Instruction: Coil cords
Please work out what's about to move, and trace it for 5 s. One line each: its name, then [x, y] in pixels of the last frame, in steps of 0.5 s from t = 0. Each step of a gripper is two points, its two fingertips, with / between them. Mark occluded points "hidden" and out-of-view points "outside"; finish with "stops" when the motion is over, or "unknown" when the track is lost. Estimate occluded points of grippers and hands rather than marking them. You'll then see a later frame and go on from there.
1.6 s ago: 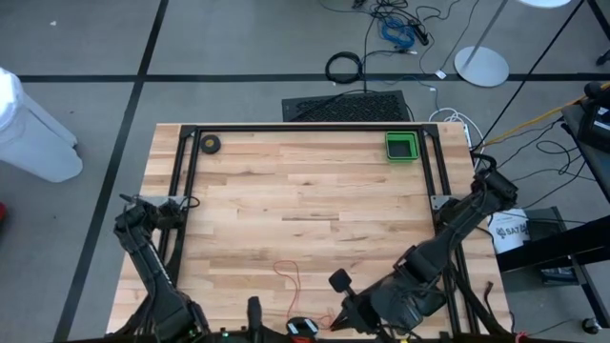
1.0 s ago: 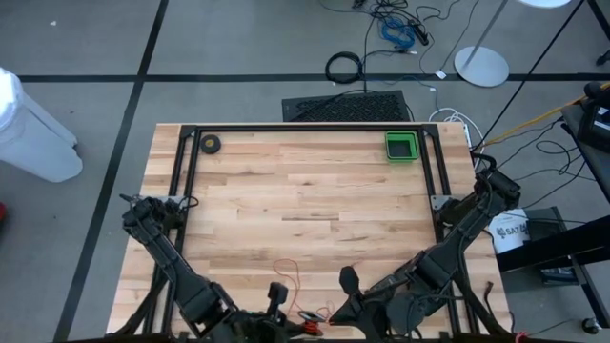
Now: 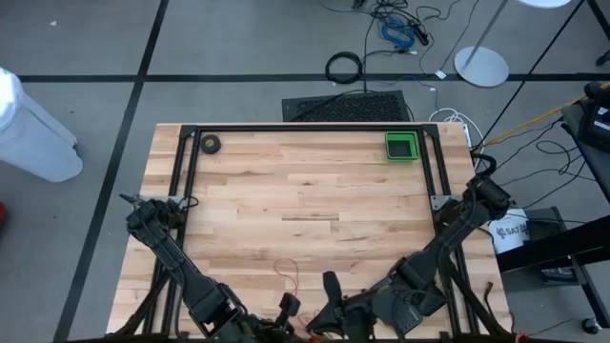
spool of red wire: [315, 338] hidden hidden hidden hidden [284, 253] [285, 223] [318, 230] [354, 236] [343, 207] [301, 188]
loose red wire: [295, 293] [295, 294] [294, 295] [293, 298] [292, 301] [290, 302] [290, 292] [293, 287] [294, 285] [292, 276] [289, 270]
robot's left gripper: outside outside outside outside [301, 324]/[302, 325] [280, 262]/[280, 263] [278, 226]/[279, 227] [328, 250]/[328, 251] [352, 249]/[352, 249] [348, 214]/[348, 215] [292, 194]/[292, 195]
robot's right gripper: [306, 327]/[306, 327] [307, 335]/[306, 334] [311, 338]/[306, 329] [314, 323]/[308, 312] [310, 320]/[306, 310] [317, 304]/[313, 294] [333, 277]/[330, 267] [359, 251]/[356, 240] [371, 243]/[370, 233] [371, 235]/[371, 226] [351, 208]/[354, 198]

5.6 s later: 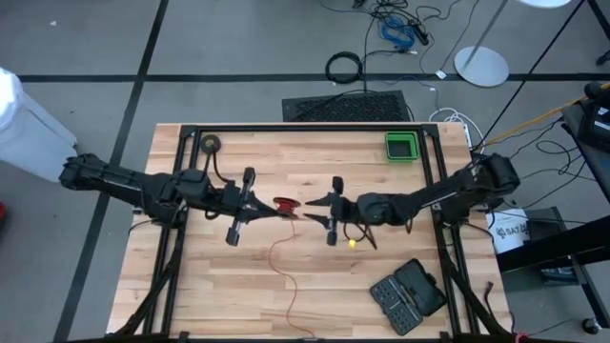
spool of red wire: [286, 207] [285, 212] [284, 213] [283, 217] [282, 219] [281, 221] stops
robot's left gripper: [279, 213]/[279, 213] [277, 217]/[277, 218] [277, 218]/[277, 219] [276, 221]/[276, 222] [275, 225]/[275, 225] stops
robot's right gripper: [304, 214]/[305, 205] [298, 219]/[300, 206] [297, 224]/[298, 210] [296, 225]/[296, 211] [292, 226]/[292, 212] [292, 229]/[292, 215] [274, 235]/[274, 221] [273, 237]/[273, 223] [280, 237]/[280, 223] [283, 235]/[283, 226] [286, 234]/[286, 230]

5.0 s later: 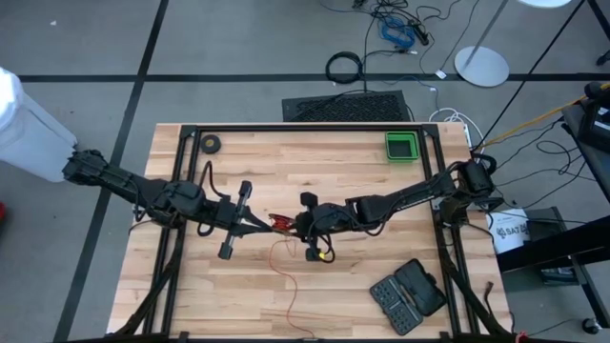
spool of red wire: [281, 224] [280, 229] [277, 236] [276, 240] [277, 233] [281, 263] [274, 285] [261, 300] [263, 288] [276, 260] [274, 277]
loose red wire: [288, 277] [290, 277] [293, 274] [296, 272] [303, 271] [302, 263] [295, 263] [291, 276] [292, 288] [298, 293] [301, 290]
robot's left gripper: [274, 229]/[273, 230] [273, 232]/[273, 233] [270, 238]/[269, 239] [268, 244]/[267, 245] [270, 238]/[270, 238] [271, 264]/[271, 265] [265, 284]/[264, 285] [249, 303]/[248, 304] [251, 295]/[251, 296] [271, 258]/[271, 259] [257, 293]/[257, 294]
robot's right gripper: [286, 234]/[286, 230] [295, 236]/[295, 236] [311, 249]/[311, 249] [313, 240]/[313, 240] [318, 243]/[318, 243] [308, 215]/[308, 215] [284, 210]/[284, 210] [273, 233]/[273, 233] [281, 267]/[281, 267] [301, 288]/[301, 288] [311, 281]/[311, 281]

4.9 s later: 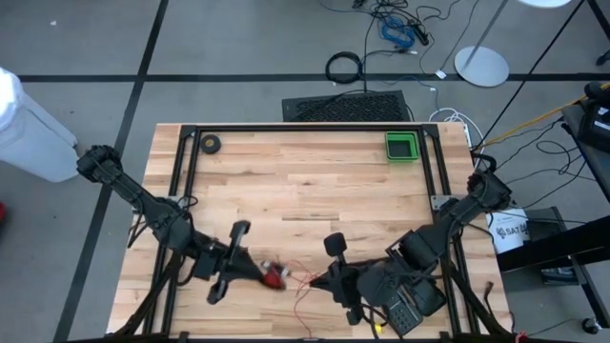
spool of red wire: [274, 275] [270, 283] [265, 291] [265, 291] [266, 290] [266, 289] [267, 289] [268, 287] [272, 281] [275, 275] [276, 286]
loose red wire: [301, 290] [300, 290] [299, 291] [296, 294] [295, 299] [295, 301] [295, 301] [295, 301] [297, 293] [300, 285] [296, 288]
robot's left gripper: [266, 278]/[266, 279] [245, 306]/[245, 307] [252, 299]/[252, 300] [257, 293]/[256, 294] [257, 292]/[256, 292] [257, 291]/[257, 292] [257, 291]/[257, 292] [258, 290]/[257, 291] [268, 271]/[268, 272] [269, 271]/[268, 272] [267, 288]/[266, 289]
robot's right gripper: [310, 283]/[310, 283] [311, 280]/[310, 278] [304, 288]/[302, 276] [282, 285]/[278, 270] [282, 298]/[277, 286] [281, 302]/[275, 289] [279, 301]/[276, 294] [292, 292]/[292, 292] [305, 283]/[305, 283] [300, 275]/[300, 275] [280, 271]/[280, 271]

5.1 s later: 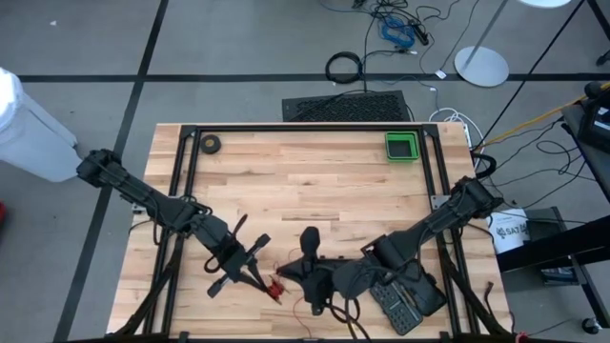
spool of red wire: [276, 290] [272, 299] [271, 300] [267, 295] [263, 291] [260, 286] [258, 287] [258, 288] [266, 272] [272, 271] [274, 291]
robot's left gripper: [266, 291]/[266, 292] [260, 300]/[260, 300] [258, 304]/[258, 304] [256, 305]/[256, 305] [257, 290]/[257, 290] [251, 289]/[251, 289] [249, 291]/[249, 291] [250, 291]/[249, 291] [260, 269]/[260, 270] [259, 276]/[258, 277] [264, 288]/[264, 289]
robot's right gripper: [277, 269]/[277, 269] [266, 272]/[266, 272] [262, 269]/[262, 269] [268, 279]/[267, 278] [298, 299]/[296, 293] [284, 286]/[280, 274] [276, 278]/[273, 266] [280, 276]/[280, 275] [302, 287]/[302, 287] [309, 285]/[309, 285] [295, 278]/[295, 278]

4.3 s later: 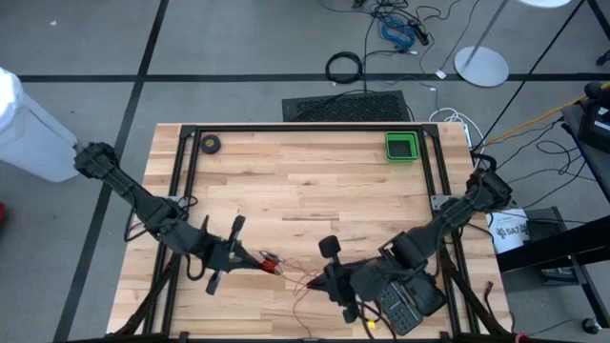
spool of red wire: [271, 263] [273, 283] [276, 302] [278, 322] [278, 326] [277, 330] [279, 333] [277, 313] [274, 291] [269, 260] [267, 251]
loose red wire: [299, 290] [297, 292] [294, 295] [292, 297] [291, 299] [291, 303] [289, 306] [294, 301] [298, 295] [297, 284] [294, 277]
robot's left gripper: [262, 266]/[262, 267] [261, 283]/[261, 284] [265, 300]/[265, 301] [266, 323]/[266, 323] [265, 329]/[265, 329] [263, 334]/[262, 334] [266, 336]/[266, 337] [270, 314]/[270, 315] [263, 300]/[263, 300] [261, 267]/[261, 267] [260, 257]/[260, 258]
robot's right gripper: [308, 286]/[308, 286] [301, 283]/[301, 283] [286, 265]/[286, 265] [280, 267]/[280, 267] [280, 273]/[280, 273] [281, 286]/[281, 286] [273, 286]/[273, 286] [290, 290]/[290, 289] [311, 276]/[310, 271] [302, 245]/[302, 240] [283, 262]/[282, 257]

